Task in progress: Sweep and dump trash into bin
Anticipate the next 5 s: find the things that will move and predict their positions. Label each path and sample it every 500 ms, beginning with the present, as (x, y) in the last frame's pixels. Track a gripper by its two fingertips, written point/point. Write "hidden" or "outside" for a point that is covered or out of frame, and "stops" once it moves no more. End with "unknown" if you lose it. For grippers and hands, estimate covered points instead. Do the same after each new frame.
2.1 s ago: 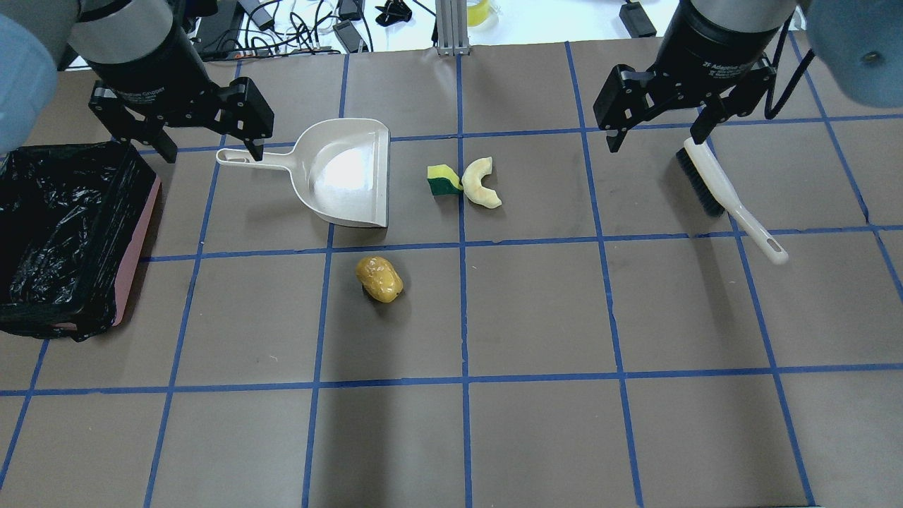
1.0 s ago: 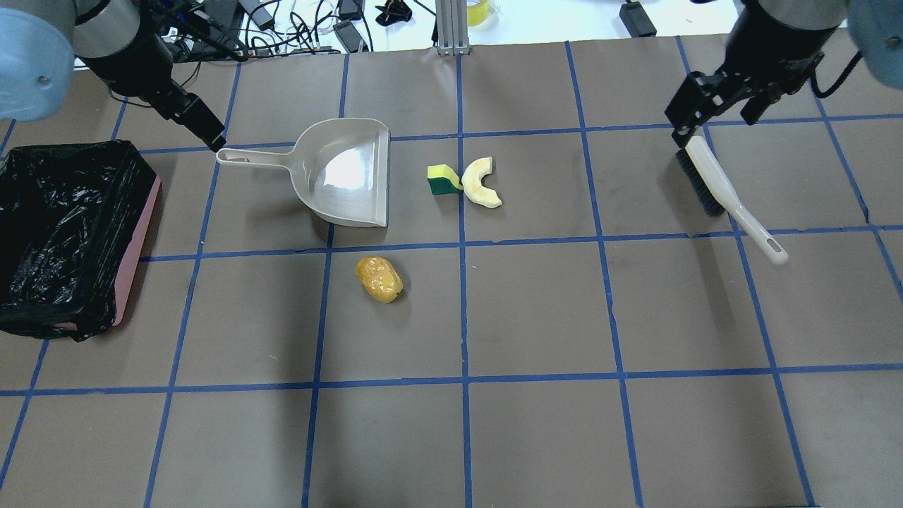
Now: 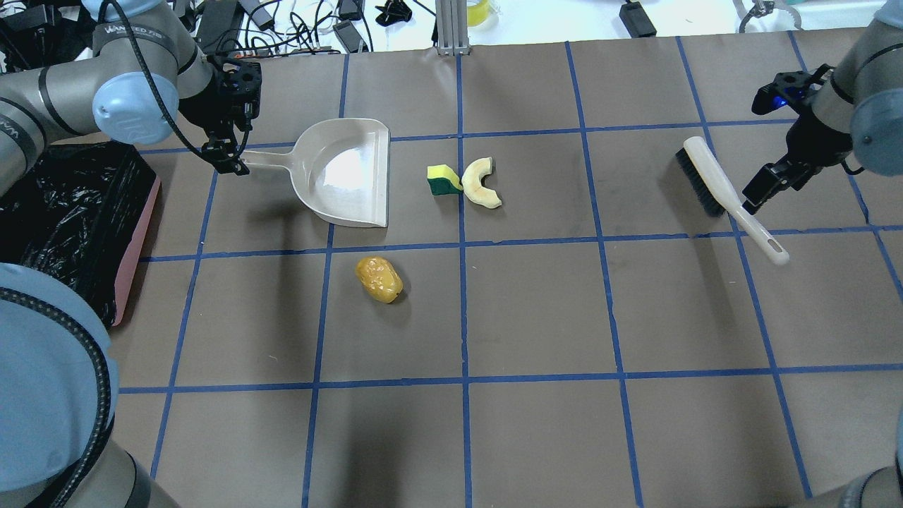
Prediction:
white brush with black bristles: (721, 192) (721, 192) (721, 192) (715, 194) (714, 190) (681, 185) (639, 179) (597, 174) (567, 178) (542, 186) (509, 191)
robot's left gripper: (248, 133)/(246, 173) (259, 136)/(256, 174) (268, 150)/(266, 185) (279, 155)/(280, 189) (286, 158)/(287, 192) (293, 165)/(294, 194) (297, 178)/(297, 183) stops
robot's right gripper: (748, 209)/(791, 188) (738, 227)/(777, 207) (737, 244)/(774, 225) (742, 247)/(761, 238) (745, 245)/(757, 239) (726, 233)/(740, 231) (657, 224)/(672, 228) (589, 222)/(603, 226) (566, 230)/(579, 233) (539, 235)/(552, 239) (499, 238)/(512, 243)

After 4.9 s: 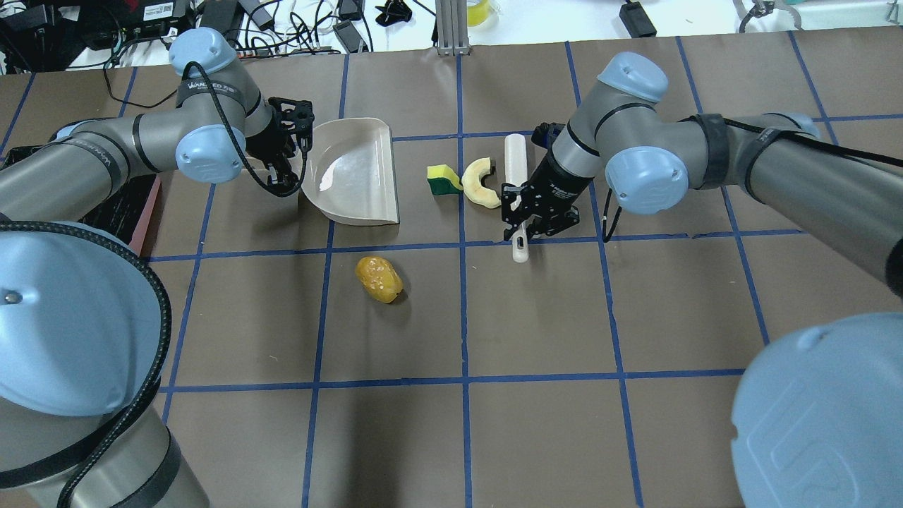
white dustpan: (340, 169) (340, 169) (342, 167) (343, 166) (343, 166) (324, 172) (296, 192) (281, 228) (281, 246) (288, 254) (290, 254)
white brush with black bristles: (516, 190) (457, 193) (403, 195) (375, 193) (369, 185) (400, 178) (438, 194) (455, 248) (439, 277) (408, 295) (396, 284)
yellow-green sponge piece: (443, 179) (409, 178) (361, 182) (335, 183) (325, 181) (305, 185) (275, 204) (258, 241) (258, 259) (267, 268) (269, 268)
pale curved bread piece: (480, 183) (442, 181) (395, 181) (375, 181) hidden hidden (316, 206) (300, 242) (301, 259) (309, 267) (311, 267)
robot's left gripper: (299, 181)/(299, 185) (299, 180)/(299, 184) (299, 177)/(299, 181) (303, 174)/(303, 179) (303, 174)/(303, 178) (286, 174)/(285, 178) (251, 195)/(251, 200) (236, 234)/(235, 238) (234, 254)/(233, 259) (243, 258)/(243, 263) (247, 259)/(246, 263)
robot's right gripper: (506, 238)/(520, 242) (440, 235)/(453, 241) (378, 238)/(391, 245) (340, 233)/(354, 241) (340, 225)/(353, 233) (370, 210)/(384, 218) (422, 225)/(437, 232) (442, 290)/(457, 296) (412, 343)/(429, 349) (390, 349)/(407, 353) (381, 336)/(397, 341)

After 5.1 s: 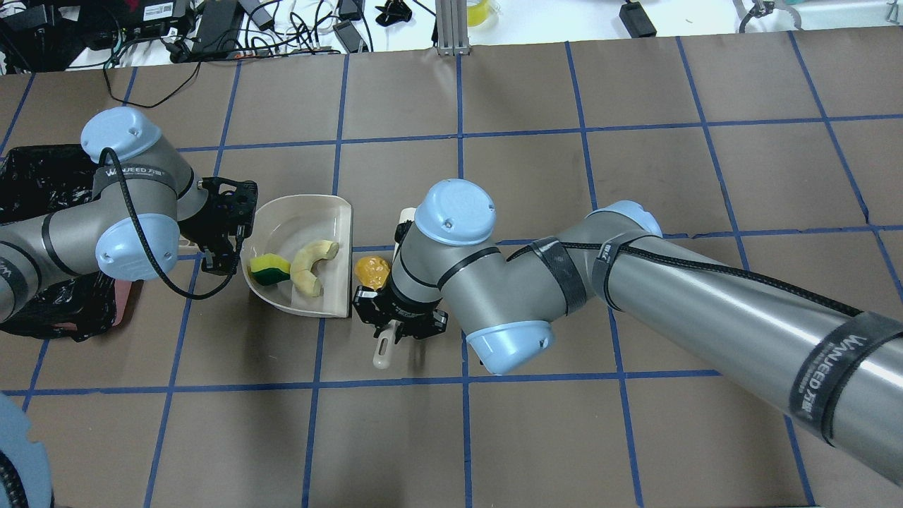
white dustpan: (291, 254) (291, 254) (290, 252) (284, 244) (274, 229) (243, 203) (151, 164) (51, 154) hidden hidden hidden
white brush with black bristles: (395, 282) (348, 287) (312, 278) (318, 273) (355, 248) (479, 164) (618, 113) (667, 113) (693, 122) (711, 130) (711, 147)
yellow-green sponge piece: (269, 268) (269, 268) (265, 265) (265, 258) (259, 245) (225, 223) (137, 190) (37, 184) hidden hidden hidden
pale curved bread piece: (312, 267) (312, 267) hidden (299, 240) (293, 232) (263, 208) (174, 165) (74, 153) hidden hidden hidden
yellow potato-like lump: (374, 277) (346, 271) hidden hidden (299, 206) (269, 181) (176, 134) (72, 120) (21, 154) hidden hidden
robot's left gripper: (247, 259)/(246, 263) (247, 259)/(246, 264) (247, 258)/(246, 263) (247, 252)/(246, 257) (239, 241)/(238, 245) (205, 222)/(205, 227) (117, 196)/(118, 201) (14, 188)/(14, 193) outside outside outside
robot's right gripper: (377, 334)/(393, 339) (326, 333)/(342, 338) (281, 319)/(297, 326) (282, 313)/(297, 320) (329, 297)/(344, 304) (457, 221)/(474, 227) (606, 172)/(623, 177) (666, 171)/(681, 175) (696, 178)/(710, 181) (708, 183)/(721, 187) (712, 200)/(725, 203)

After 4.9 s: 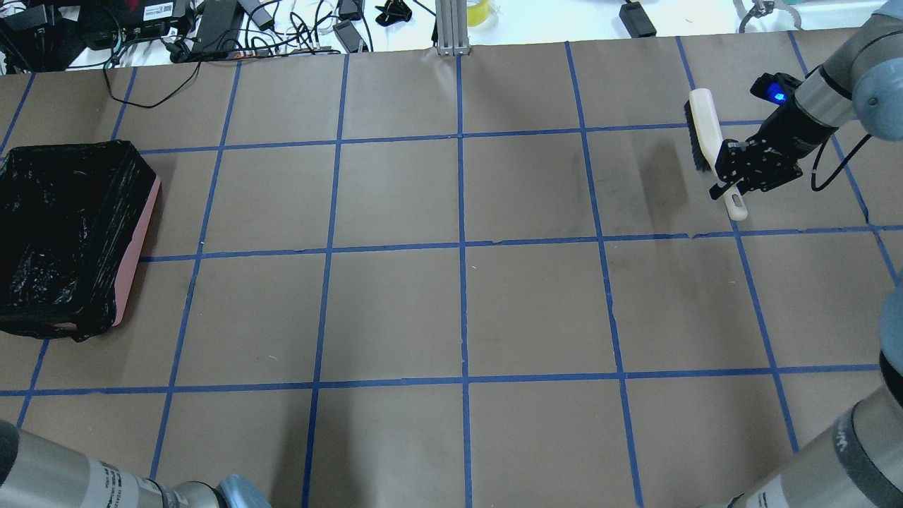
white dustpan: hidden hidden hidden (25, 148) (108, 133) (228, 119) (300, 139) (316, 159) (320, 166) stops
white brush with black bristles: (711, 145) (710, 157) (715, 160) (713, 163) (713, 165) (713, 168) stops
yellow-green sponge piece: hidden (5, 211) (30, 240) (30, 240) (30, 240) (30, 240) hidden hidden hidden hidden (30, 240)
robot's left gripper: outside outside outside outside (50, 117)/(48, 123) (193, 126)/(193, 130) (263, 144)/(262, 149) (277, 163)/(276, 167) (281, 170)/(280, 174) (280, 156)/(276, 181) (266, 131)/(265, 165)
robot's right gripper: (712, 196)/(725, 200) (713, 207)/(726, 211) (719, 210)/(732, 214) (718, 213)/(730, 217) (718, 214)/(731, 217) (713, 212)/(736, 219) (711, 204)/(746, 215) (736, 183)/(778, 193) (761, 128)/(822, 138) (675, 98)/(744, 102) (620, 107)/(690, 105)

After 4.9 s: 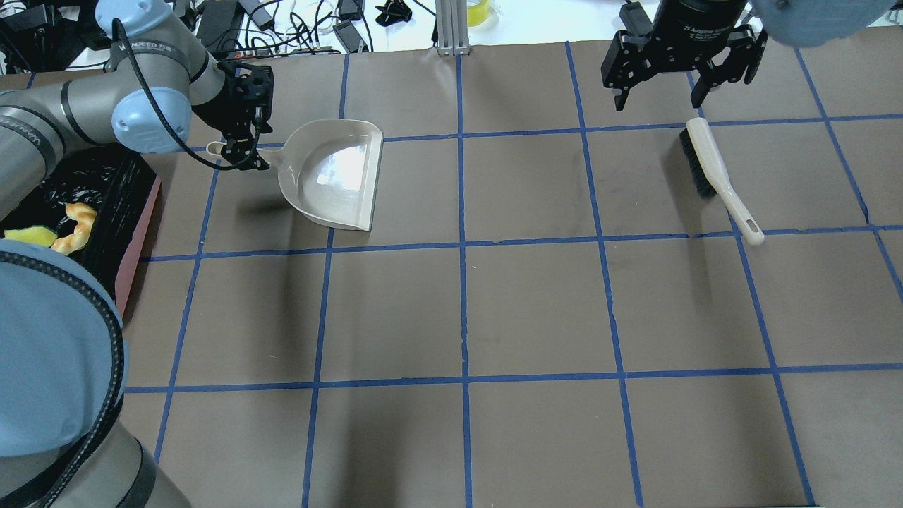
robot's left gripper: (269, 136)/(267, 169) (246, 115)/(264, 150) (207, 111)/(251, 134) (187, 116)/(253, 127) (186, 127)/(254, 133) (188, 134)/(256, 139) stops
robot's right gripper: (621, 106)/(691, 105) (620, 124)/(694, 122) (625, 145)/(699, 140) stops

